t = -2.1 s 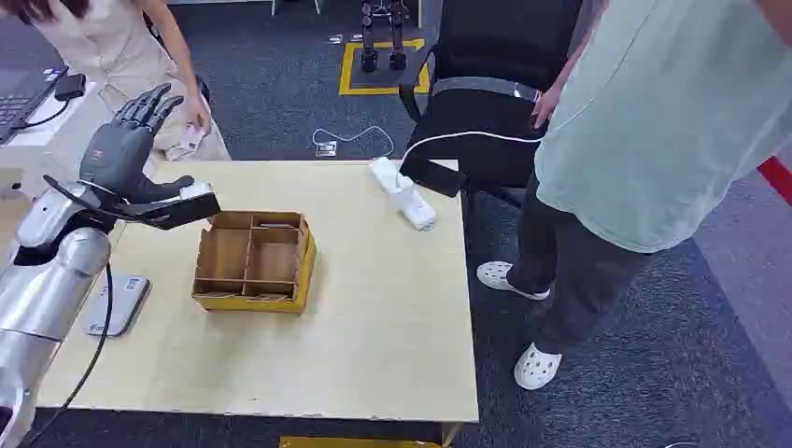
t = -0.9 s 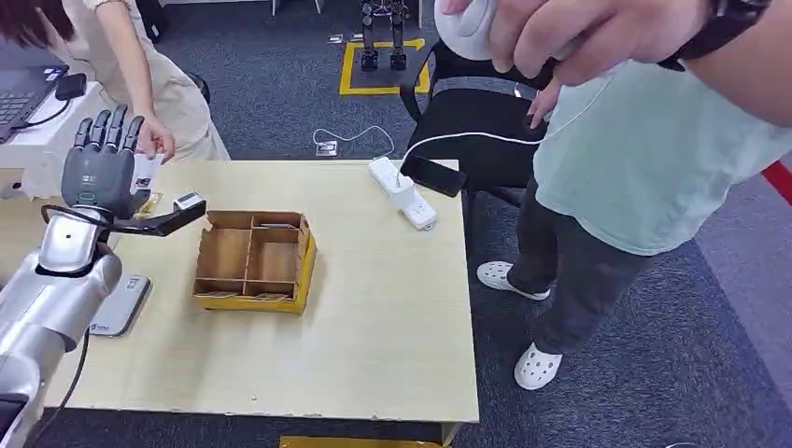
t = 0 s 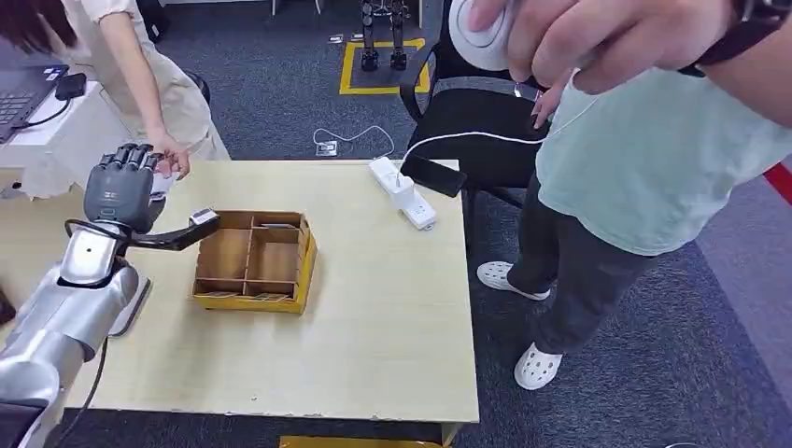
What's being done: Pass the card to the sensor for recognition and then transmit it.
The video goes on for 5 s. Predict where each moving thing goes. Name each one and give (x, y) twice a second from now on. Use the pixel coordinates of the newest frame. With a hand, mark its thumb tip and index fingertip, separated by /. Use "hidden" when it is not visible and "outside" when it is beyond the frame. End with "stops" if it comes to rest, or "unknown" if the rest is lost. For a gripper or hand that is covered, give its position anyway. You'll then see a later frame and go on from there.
white printed card: (158, 183) (152, 181) hidden hidden hidden hidden hidden (99, 304) (126, 292) stops
left robot hand: (161, 202)/(161, 156) (153, 188)/(153, 171) (142, 210)/(141, 193) (130, 231)/(129, 215) (120, 255)/(119, 240) (120, 289)/(117, 276) (110, 298)/(110, 284) (107, 307)/(107, 291) (135, 295)/(129, 283) stops
left hand of person in white: (167, 171)/(179, 176) (163, 174)/(172, 182) (167, 156)/(173, 163) (171, 137)/(174, 145) (177, 121)/(178, 130) (179, 122)/(182, 130) (173, 128)/(174, 136) (176, 129)/(178, 137) (178, 125)/(181, 134) stops
right hand (as seen) of person in green: (505, 0)/(474, 22) (520, 0)/(490, 7) (565, 80)/(527, 107) (610, 160)/(563, 207) (641, 235)/(589, 297) (643, 254)/(594, 314) (639, 234)/(585, 286) (625, 116)/(560, 158) (656, 0)/(609, 22) (557, 0)/(501, 6) (570, 0)/(519, 4)

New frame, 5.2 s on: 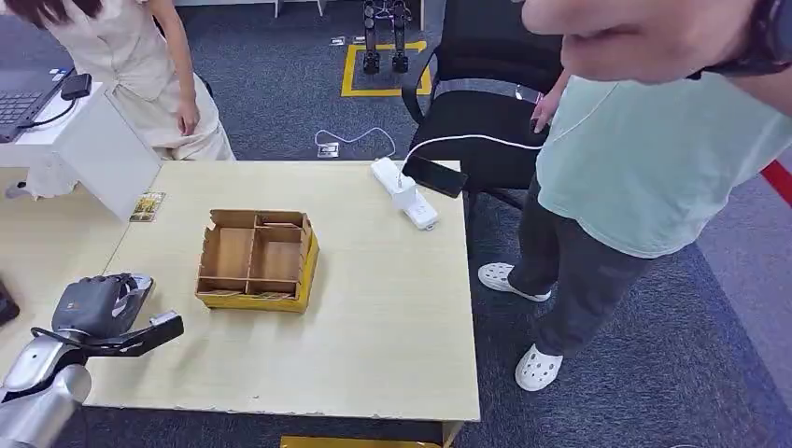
right hand (as seen) of person in green: (575, 0)/(526, 4) (575, 0)/(523, 0) (622, 0)/(577, 0) (652, 0)/(613, 0) (625, 0)/(583, 0) (630, 0)/(586, 0) (650, 0)/(606, 0) (656, 0)/(613, 0) (662, 0)/(619, 0) (659, 0)/(616, 0) (656, 0)/(612, 0)

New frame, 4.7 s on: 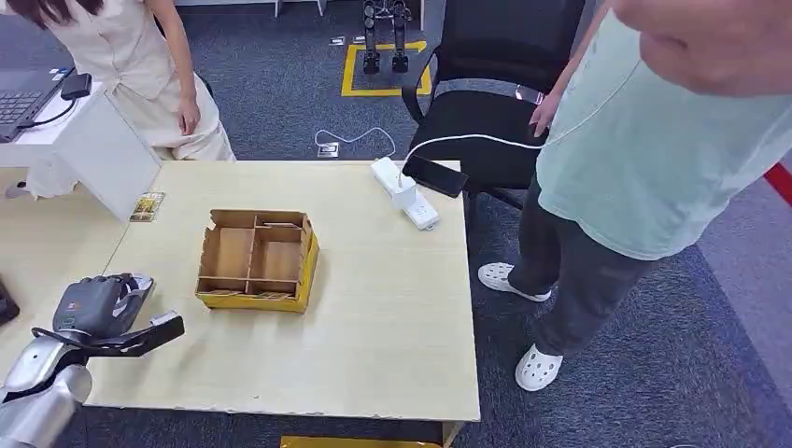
left hand (as seen) of person in green: (531, 123)/(535, 137) (532, 123)/(536, 137) (532, 123)/(536, 137) (533, 123)/(538, 137) (533, 123)/(537, 137) (532, 123)/(536, 137) (530, 123)/(535, 137) (529, 123)/(534, 137) (529, 123)/(534, 138) (531, 124)/(534, 137) (519, 108)/(526, 124)
right hand (as seen) of person in green: (658, 0)/(615, 0) (655, 0)/(610, 0) (652, 0)/(607, 0) (666, 0)/(622, 0) (663, 0)/(620, 0) (664, 0)/(619, 1) (666, 0)/(620, 2) (668, 0)/(621, 3) (673, 0)/(626, 4) (677, 0)/(630, 4) (668, 0)/(621, 4)

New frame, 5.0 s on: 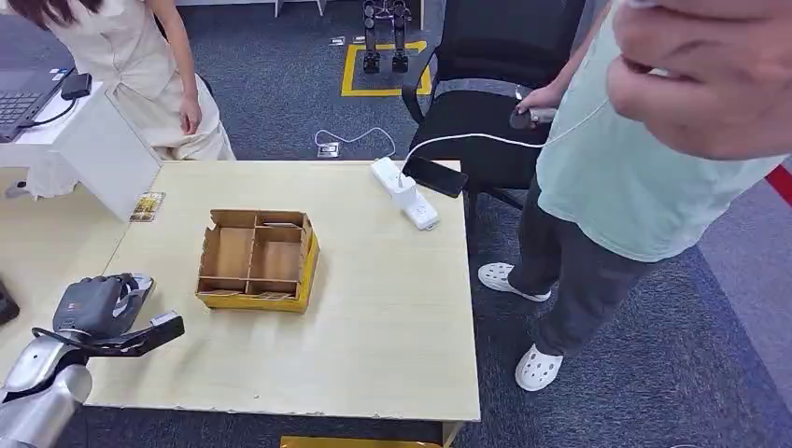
left hand (as seen) of person in green: (519, 108)/(526, 124) (499, 31)/(474, 48) (538, 48)/(515, 71) (557, 30)/(544, 53) (563, 20)/(544, 45) (566, 20)/(547, 46) (564, 21)/(546, 47) (561, 22)/(543, 46) (555, 27)/(540, 50) (543, 27)/(524, 51) (540, 23)/(520, 47)
right hand (as seen) of person in green: (668, 0)/(621, 4) (619, 0)/(554, 4) (637, 0)/(569, 17) (650, 0)/(582, 21) (662, 0)/(592, 24) (671, 0)/(598, 32) (676, 0)/(598, 36) (680, 0)/(591, 50) (698, 24)/(606, 84) (717, 64)/(626, 126) (680, 96)/(599, 152)

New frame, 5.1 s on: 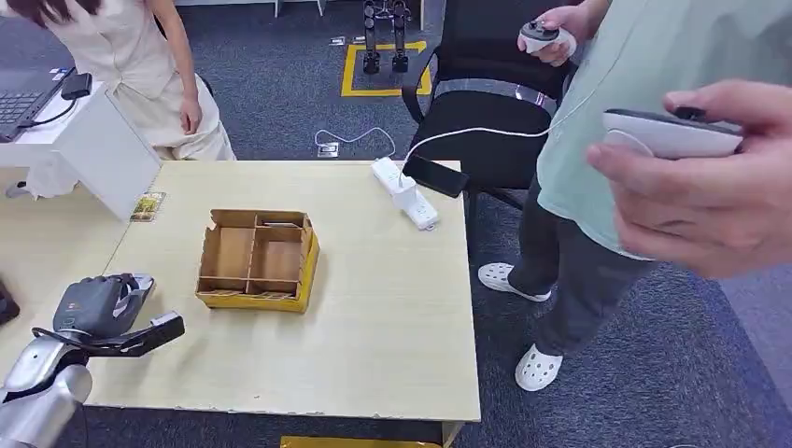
left hand of person in white: (183, 126)/(186, 135) (95, 9)/(84, 16) outside outside outside outside outside outside outside outside outside
left hand (as seen) of person in green: (540, 22)/(520, 46) (542, 19)/(523, 42) (545, 20)/(526, 42) (546, 20)/(525, 43) (520, 33)/(512, 53) (501, 61)/(507, 76) (527, 105)/(534, 119) (543, 112)/(546, 122) stops
right hand (as seen) of person in green: (669, 101)/(592, 156) (695, 93)/(618, 150) (712, 87)/(632, 145) (710, 84)/(631, 142) (739, 92)/(676, 156) (774, 74)/(725, 137) (776, 0)/(725, 42) (761, 0)/(709, 50) outside outside outside

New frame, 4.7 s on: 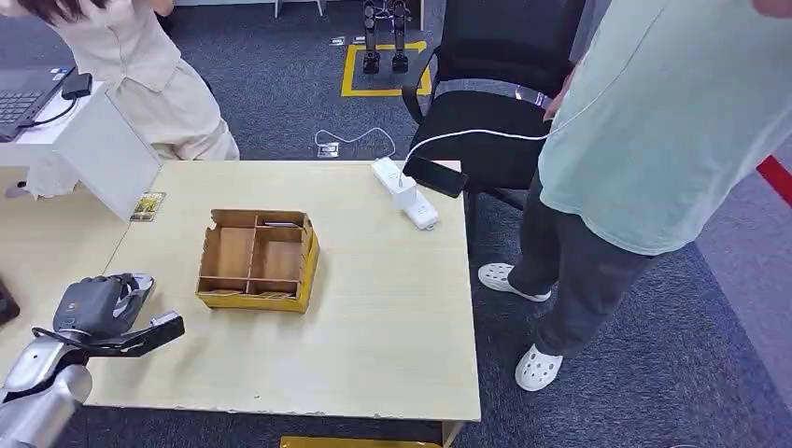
white printed card: (126, 292) (126, 292) (126, 292) (126, 292) (126, 292) (126, 292) (125, 290) (96, 230) (70, 194) stops
left robot hand: (135, 295)/(129, 283) (135, 295)/(129, 283) (135, 295)/(129, 283) (135, 295)/(129, 283) (135, 295)/(129, 283) (135, 295)/(129, 283) (134, 292)/(128, 281) (98, 236)/(93, 223) (67, 202)/(61, 190) (68, 200)/(60, 187) (67, 197)/(58, 183)
left hand of person in white: outside outside outside outside (153, 46)/(138, 57) (181, 73)/(172, 92) (181, 73)/(173, 93) (180, 72)/(171, 92) (180, 70)/(172, 90) (178, 63)/(179, 82) outside

